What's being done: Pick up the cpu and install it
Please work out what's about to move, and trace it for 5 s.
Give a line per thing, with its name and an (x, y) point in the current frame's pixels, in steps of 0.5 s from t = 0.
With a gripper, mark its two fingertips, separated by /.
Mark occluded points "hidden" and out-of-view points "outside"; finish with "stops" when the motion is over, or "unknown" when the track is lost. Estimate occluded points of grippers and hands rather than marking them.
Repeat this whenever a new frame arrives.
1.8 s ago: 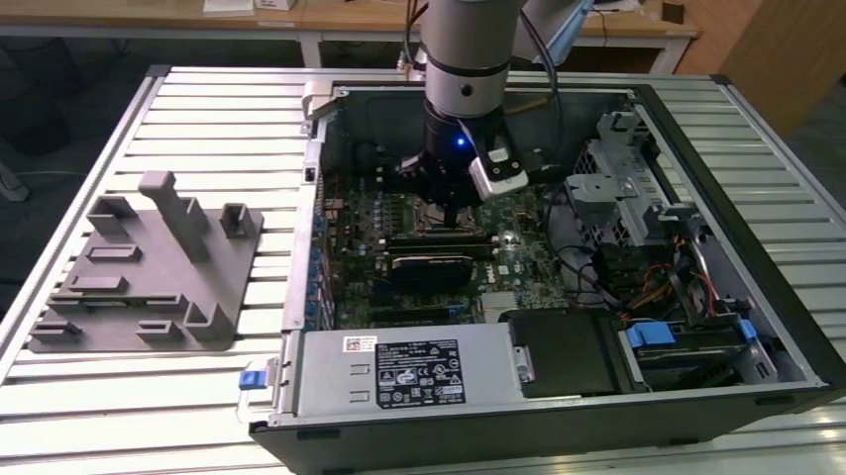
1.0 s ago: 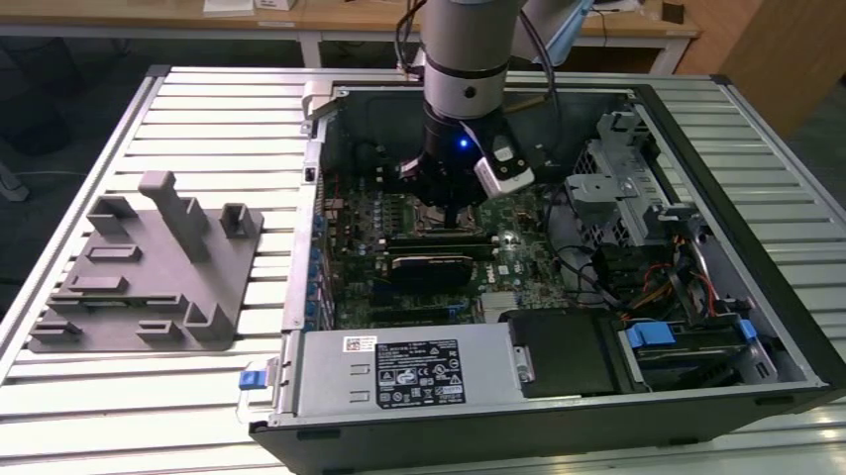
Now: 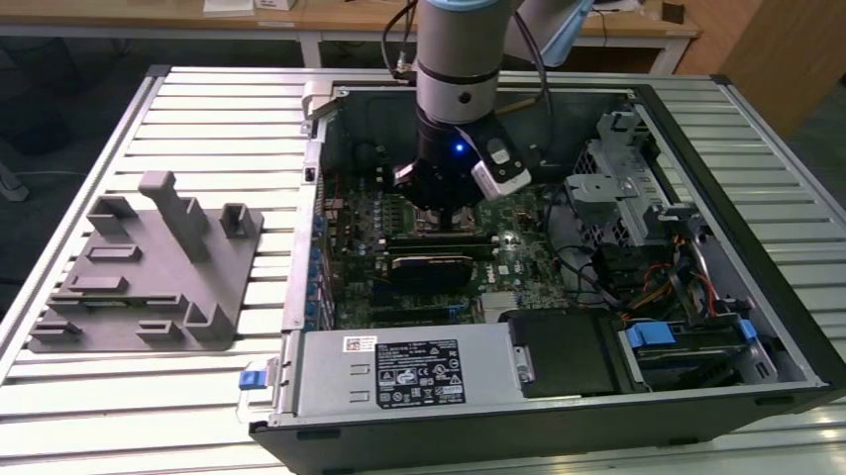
gripper: (443, 226)/(443, 226) (440, 226)/(440, 226) (440, 226)/(439, 226) (440, 228)/(439, 228) (436, 228)/(435, 228) (433, 231)/(433, 231) (432, 234)/(432, 234) (430, 232)/(429, 232) (427, 232)/(427, 232) stops

